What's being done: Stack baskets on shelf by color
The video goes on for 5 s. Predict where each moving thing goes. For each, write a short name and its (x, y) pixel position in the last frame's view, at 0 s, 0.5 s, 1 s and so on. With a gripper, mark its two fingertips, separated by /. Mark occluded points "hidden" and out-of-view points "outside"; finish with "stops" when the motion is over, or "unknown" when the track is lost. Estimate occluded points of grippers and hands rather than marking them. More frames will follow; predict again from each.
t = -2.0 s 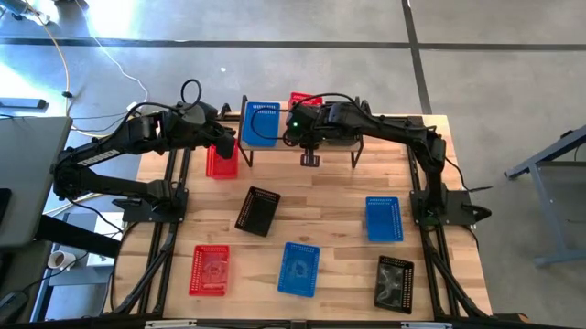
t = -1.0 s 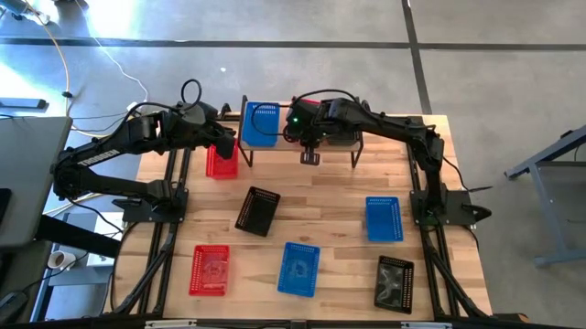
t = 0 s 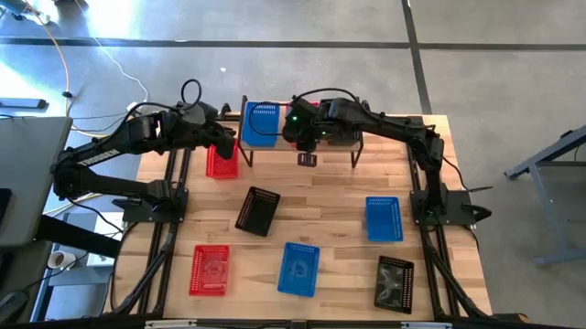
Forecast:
robot's left gripper: (233, 130)/(236, 132) (234, 133)/(237, 135) (232, 150)/(235, 151) (234, 172)/(237, 174) (232, 190)/(235, 191) (238, 197)/(241, 199) (237, 205)/(243, 208) (239, 206)/(245, 209) (238, 208)/(245, 211) (247, 210)/(247, 210) (256, 208)/(257, 208)
robot's right gripper: (296, 146)/(296, 142) (300, 138)/(301, 134) (312, 155)/(312, 151) (314, 171)/(315, 166) (313, 184)/(315, 180) (317, 195)/(319, 190) (320, 197)/(321, 192) (326, 192)/(327, 187) (327, 197)/(328, 192) (336, 206)/(337, 202) (344, 214)/(346, 210)

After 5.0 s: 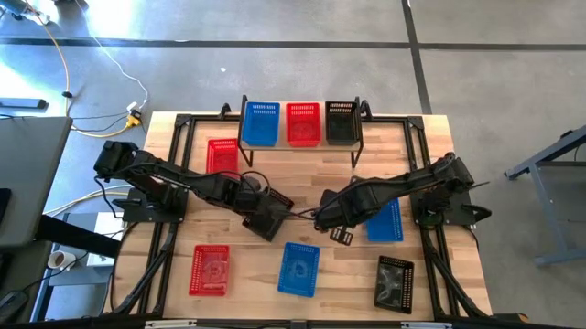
black plastic basket: (268, 214) (281, 202) (293, 190) (296, 188) (297, 186) (299, 187) (302, 190) (310, 192) (320, 190) (329, 171) (338, 144)
robot's left gripper: (256, 208)/(257, 208) (272, 198)/(272, 198) (281, 182)/(281, 182) (282, 179)/(282, 179) (283, 177)/(283, 177) (286, 178)/(286, 178) (287, 179)/(289, 182) (287, 188)/(291, 196) (286, 190)/(290, 199) (283, 182)/(287, 191) (281, 160)/(286, 168)
robot's right gripper: (344, 214)/(346, 210) (342, 221)/(344, 218) (325, 214)/(328, 211) (316, 198)/(320, 197) (313, 193)/(319, 193) (310, 191)/(317, 191) (316, 191)/(316, 191) (324, 190)/(324, 190) (341, 184)/(341, 184) (348, 167)/(348, 167) (358, 135)/(358, 135)

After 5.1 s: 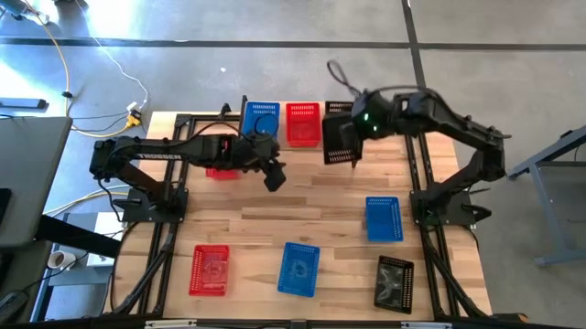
black plastic basket: (340, 139) (342, 116) (343, 106) (344, 110) (346, 114) (346, 115) (345, 117) (343, 122) stops
robot's left gripper: (280, 155)/(285, 164) (276, 143)/(282, 151) (275, 139)/(281, 147) (274, 139)/(281, 146) (273, 140)/(279, 148) (273, 140)/(279, 148) (273, 140)/(279, 148) (271, 141)/(277, 148) (263, 145)/(270, 152) (251, 158)/(258, 165) (251, 180)/(257, 187)
robot's right gripper: (356, 129)/(356, 129) (355, 107)/(355, 107) (356, 103)/(356, 103) (361, 109)/(361, 109) (358, 112)/(358, 112) (357, 113)/(357, 113) (357, 112)/(360, 113) (357, 106)/(361, 106) (360, 117)/(363, 115) (350, 132)/(354, 128) (345, 142)/(349, 139)

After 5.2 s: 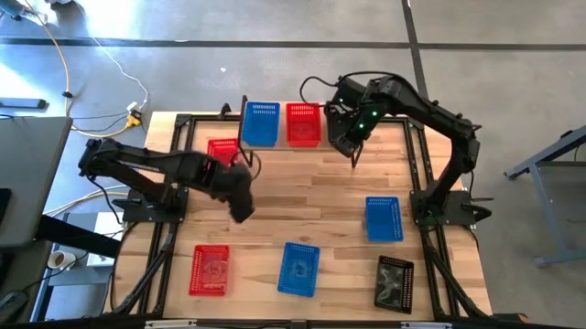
red plastic basket: (210, 271) (210, 271) (210, 271) (210, 271) (210, 271) (224, 266) (249, 233) (265, 186) (268, 171) (270, 164) (272, 161)
robot's left gripper: (240, 194)/(246, 203) (219, 224)/(220, 236) (210, 241)/(210, 253) (210, 241)/(209, 252) (212, 246)/(211, 249) (218, 246)/(218, 246) (239, 216)/(239, 216) (252, 171)/(252, 171) (252, 143)/(252, 143) stops
robot's right gripper: (343, 148)/(347, 144) (341, 161)/(343, 157) (340, 164)/(343, 159) (340, 163)/(343, 159) (340, 163)/(343, 158) (339, 163)/(342, 158) (333, 157)/(336, 150) (308, 146)/(311, 137) (290, 134)/(293, 124) (280, 152)/(283, 143) (281, 155)/(286, 147)

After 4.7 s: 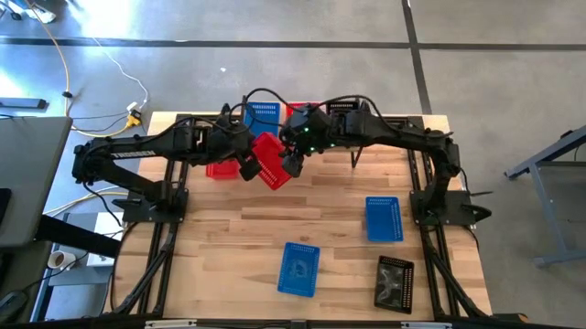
red plastic basket: (270, 161) (273, 162) (275, 162) (282, 151) (288, 141) (297, 125) (311, 113) (320, 108) (305, 113) (302, 116) (302, 118)
robot's left gripper: (255, 144)/(255, 144) (259, 146)/(259, 146) (259, 146)/(261, 149) (262, 149)/(266, 160) (260, 144)/(264, 154) (259, 134)/(264, 144) (247, 116)/(254, 126) (241, 108)/(249, 118) stops
robot's right gripper: (278, 155)/(282, 146) (282, 156)/(286, 149) (284, 153)/(285, 153) (291, 150)/(291, 150) (295, 144)/(295, 144) (309, 121)/(309, 121) (324, 110)/(324, 110) (334, 106)/(334, 106) (320, 114)/(320, 114) (316, 118)/(316, 118) (316, 117)/(316, 117)

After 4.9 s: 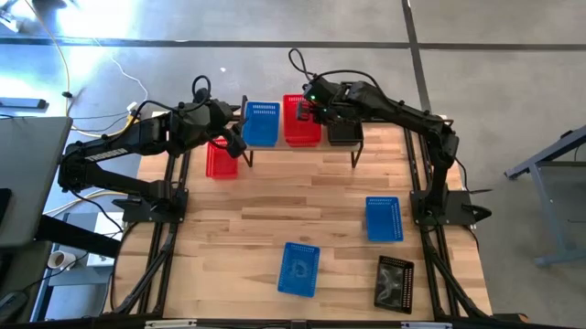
robot's left gripper: (241, 107)/(248, 117) (241, 107)/(248, 117) (241, 107)/(248, 117) (240, 108)/(248, 118) (240, 110)/(247, 120) (239, 110)/(247, 120) (239, 111)/(247, 119) (240, 114)/(249, 120) (243, 118)/(251, 125) (245, 133)/(252, 139) (247, 138)/(254, 144)
robot's right gripper: (316, 118)/(316, 118) (315, 117)/(317, 117) (316, 116)/(322, 116) (326, 131)/(332, 129) (338, 144)/(344, 140) (352, 148)/(357, 144) (372, 169)/(378, 168) (384, 198)/(390, 198) (389, 216)/(395, 216) (397, 225)/(403, 225) (397, 226)/(402, 226)

